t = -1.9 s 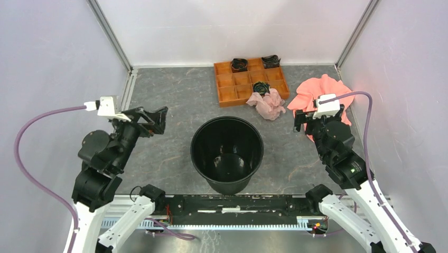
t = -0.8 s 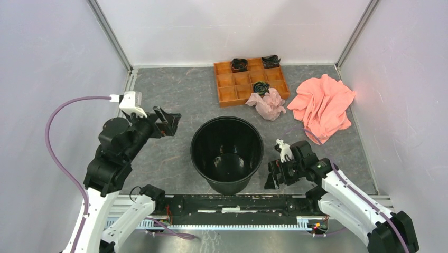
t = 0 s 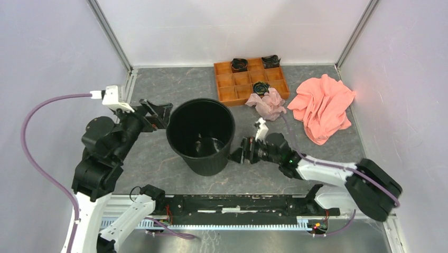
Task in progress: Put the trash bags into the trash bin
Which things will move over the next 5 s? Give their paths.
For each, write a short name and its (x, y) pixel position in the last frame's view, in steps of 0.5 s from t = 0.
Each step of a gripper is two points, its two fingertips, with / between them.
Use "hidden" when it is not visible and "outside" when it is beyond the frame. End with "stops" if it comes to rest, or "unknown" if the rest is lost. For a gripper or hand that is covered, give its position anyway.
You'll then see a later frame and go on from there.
black trash bin: (201, 136) (186, 127) (180, 124) (180, 124) (180, 124) (180, 124) (180, 124) (163, 120) (154, 118) stops
pink translucent trash bag: (267, 104) (267, 104) (266, 104) (262, 109) (255, 128) (261, 141) (268, 142) (272, 142) (257, 146) (252, 148) (251, 149)
robot's left gripper: (150, 105)/(171, 103) (154, 84)/(175, 84) (183, 79)/(203, 84) (184, 86)/(202, 95) (190, 102)/(202, 108) (242, 129)/(260, 137) (229, 137)/(249, 143) (199, 138)/(217, 142) (217, 147)/(234, 147) (229, 155)/(241, 153) (234, 158)/(236, 158)
robot's right gripper: (228, 157)/(239, 155) (222, 137)/(237, 130) (267, 113)/(286, 108) (261, 107)/(266, 105) (251, 138)/(251, 138) (268, 146)/(268, 146) (280, 141)/(280, 141) (273, 147)/(273, 147) (251, 158)/(251, 158) (248, 165)/(248, 165) (246, 166)/(246, 166)

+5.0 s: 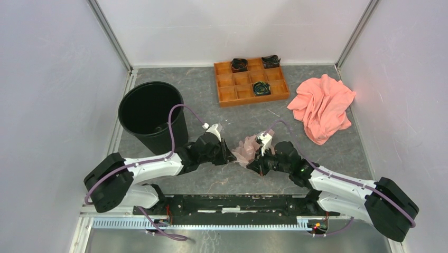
pink translucent trash bag: (251, 149) (243, 150) (242, 150) (243, 148) (243, 139) (241, 132) (245, 135) (238, 143) (236, 141) (238, 139) (226, 135)
robot's left gripper: (234, 158)/(235, 158) (222, 159)/(222, 159) (217, 159)/(217, 159) (217, 159)/(217, 159) (215, 157)/(215, 157) (202, 147)/(202, 147) (190, 147)/(190, 147) (196, 148)/(196, 148) (201, 146)/(201, 146) (201, 143)/(201, 143) (192, 141)/(192, 141)
robot's right gripper: (246, 166)/(246, 166) (249, 161)/(258, 153) (250, 152)/(266, 141) (234, 152)/(249, 136) (266, 128)/(266, 128) (275, 127)/(275, 127) (292, 130)/(292, 130) (278, 134)/(291, 130) (242, 163)/(255, 144) (254, 155)/(263, 144) (259, 132)/(259, 132)

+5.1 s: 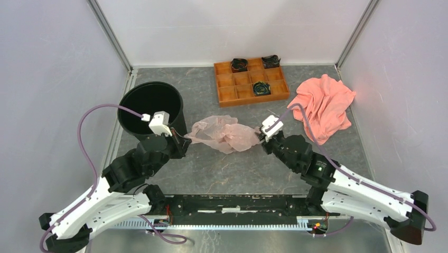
pink translucent trash bag: (223, 134) (224, 134) (226, 132) (224, 134) (236, 143) (240, 137) (242, 131) (241, 130) (239, 133) stops
robot's left gripper: (191, 139)/(191, 139) (192, 139)/(192, 139) (194, 139)/(194, 139) (187, 137)/(187, 137) (178, 140)/(178, 140) (197, 151)/(197, 151) (203, 155)/(203, 155) (193, 150)/(208, 148) (212, 130)/(229, 126) (202, 152)/(221, 152) (202, 164)/(219, 165)
robot's right gripper: (254, 133)/(258, 130) (242, 155)/(252, 137) (238, 143)/(245, 131) (246, 129)/(246, 129) (275, 120)/(275, 120) (270, 107)/(270, 107) (252, 113)/(269, 103) (255, 127)/(270, 117) (263, 134)/(280, 127) (272, 136)/(287, 134) (274, 136)/(281, 134)

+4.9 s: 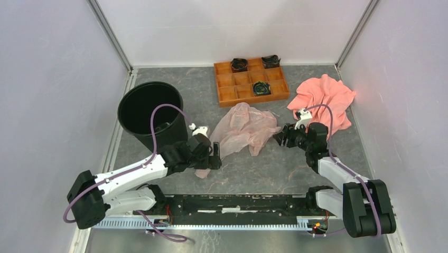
pink translucent trash bag: (239, 133) (239, 133) (237, 133) (237, 132) (231, 129) (229, 131) stops
robot's left gripper: (202, 163)/(220, 163) (207, 162)/(210, 162) (209, 161)/(210, 161) (209, 161)/(209, 161) (208, 161)/(208, 161) stops
robot's right gripper: (274, 135)/(282, 133) (271, 138)/(280, 137) (265, 135)/(271, 134) (265, 130)/(274, 129) (263, 118)/(263, 118) (259, 123)/(272, 120) (254, 119)/(266, 113) (251, 143)/(256, 138) (260, 139)/(275, 131) (257, 121)/(268, 111) (252, 128)/(260, 117)

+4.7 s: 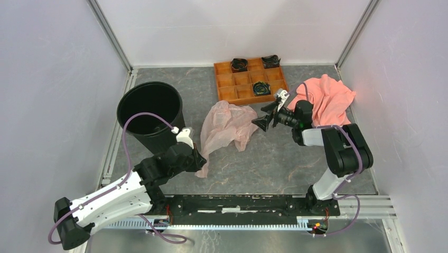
pink translucent trash bag: (227, 131) (227, 131) (227, 131) (234, 136) (241, 127) (251, 89) (254, 111) (249, 101) (243, 87) (239, 111) (233, 129)
robot's left gripper: (205, 160)/(205, 160) (206, 161)/(206, 161) (206, 161)/(206, 161) (206, 161)/(207, 161) (207, 170)/(207, 170) (240, 66)/(240, 66) (217, 145)/(217, 145) (209, 104)/(209, 104) (213, 88)/(213, 88) (211, 153)/(211, 153) (208, 144)/(208, 144)
robot's right gripper: (253, 120)/(261, 109) (253, 133)/(260, 123) (250, 146)/(258, 137) (255, 136)/(255, 136) (263, 153)/(263, 153) (288, 55)/(288, 55) (268, 141)/(268, 141) (278, 103)/(278, 103) (278, 74)/(278, 74) (263, 152)/(263, 152) (263, 135)/(263, 135)

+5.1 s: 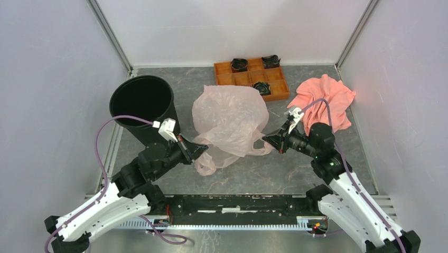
black trash bin: (145, 113) (145, 113) (145, 113) (145, 113) (145, 113) (145, 113) (145, 113) (145, 113) (143, 119) (185, 121) (217, 125)
pink translucent trash bag: (230, 126) (232, 130) (224, 137) (223, 137) (223, 135) (226, 134) (232, 134) (238, 134) (244, 134) (278, 138) (313, 145)
robot's left gripper: (207, 146)/(207, 146) (222, 131)/(222, 131) (241, 136)/(241, 136) (243, 136)/(243, 136) (246, 135)/(246, 135) (232, 136)/(243, 134) (173, 114)/(195, 112) (161, 105)/(183, 105) (170, 106)/(174, 106) (206, 110)/(208, 111) (249, 131)/(249, 132)
robot's right gripper: (262, 137)/(262, 137) (257, 120)/(257, 120) (243, 140)/(243, 140) (244, 141)/(246, 137) (232, 157)/(246, 142) (257, 142)/(257, 142) (273, 144)/(273, 144) (272, 145)/(272, 145) (276, 143)/(276, 143) (302, 131)/(302, 131) (334, 126)/(334, 126)

